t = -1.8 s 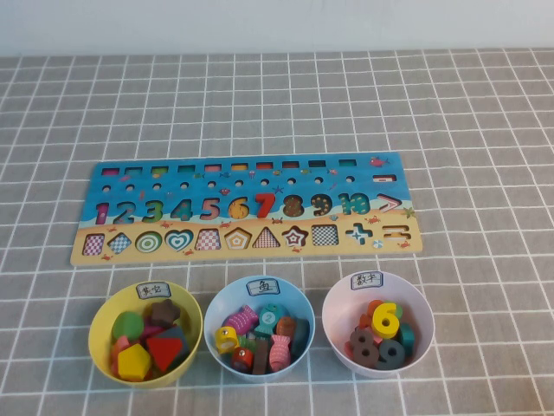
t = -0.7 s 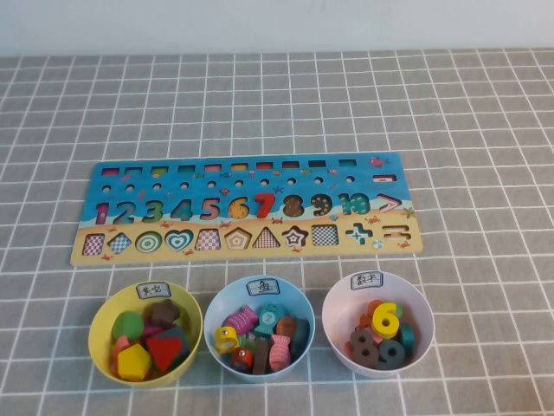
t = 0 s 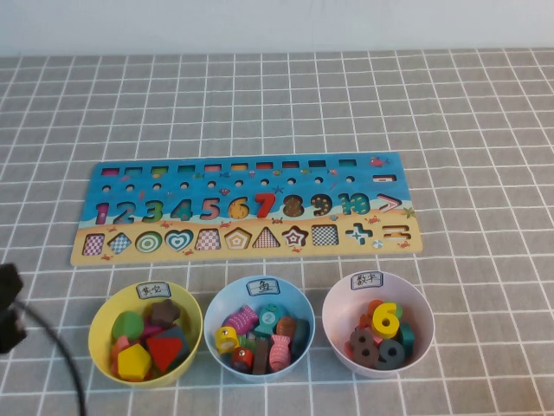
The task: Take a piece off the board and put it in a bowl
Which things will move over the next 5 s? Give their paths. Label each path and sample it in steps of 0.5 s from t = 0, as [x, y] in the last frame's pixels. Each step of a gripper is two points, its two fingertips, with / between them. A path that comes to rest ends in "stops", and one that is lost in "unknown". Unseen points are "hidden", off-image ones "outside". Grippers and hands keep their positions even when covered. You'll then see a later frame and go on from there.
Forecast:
robot's left gripper: [18, 277]/[18, 277] [102, 210]/[102, 210] [172, 160]/[172, 160] [256, 175]/[256, 175] [261, 181]/[258, 201] [273, 165]/[270, 197] [277, 177]/[273, 208] [280, 184]/[277, 214] [280, 184]/[277, 214] [277, 187]/[276, 216] [277, 190]/[276, 219]

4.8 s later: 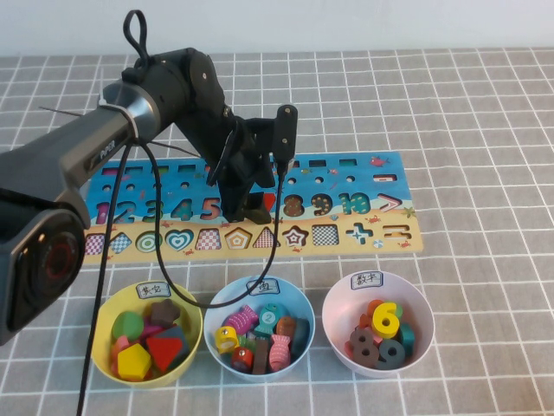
red number 7 piece: [265, 205] [265, 205] [265, 205] [265, 205] [265, 202] [265, 200] [271, 186] [279, 166] hidden hidden hidden
robot's left gripper: [278, 189]/[276, 219] [277, 188]/[278, 217] [269, 195]/[279, 220] [268, 194]/[275, 221] [262, 199]/[266, 222] [266, 197]/[269, 216] [277, 171]/[281, 190] [279, 160]/[285, 179] [246, 152]/[258, 168] [241, 124]/[258, 139] [229, 122]/[252, 140]

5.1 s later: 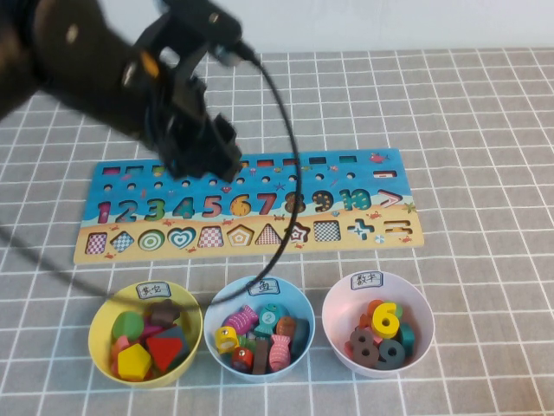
red number 7 piece: hidden [203, 235] [267, 297] [359, 332] hidden hidden hidden [351, 323] stops
robot's left gripper: [218, 141]/[242, 159] [174, 254]/[200, 269] [270, 313]/[294, 336] [362, 332]/[387, 355] [377, 340]/[404, 359] [364, 320]/[390, 337] [358, 317]/[396, 342] [367, 278]/[374, 283] [309, 299]/[309, 300] [296, 327]/[297, 328] [276, 330]/[277, 330]

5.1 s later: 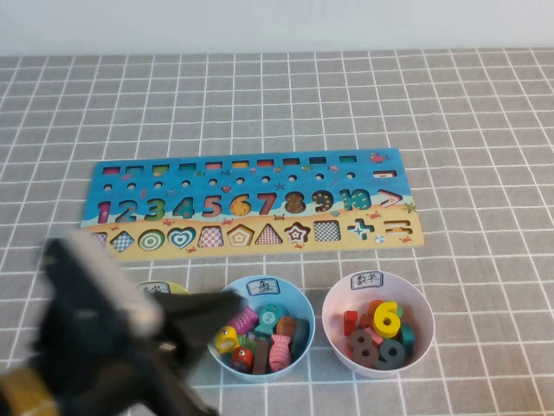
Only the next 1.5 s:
robot's left gripper: [250, 312]/[250, 313] outside outside outside

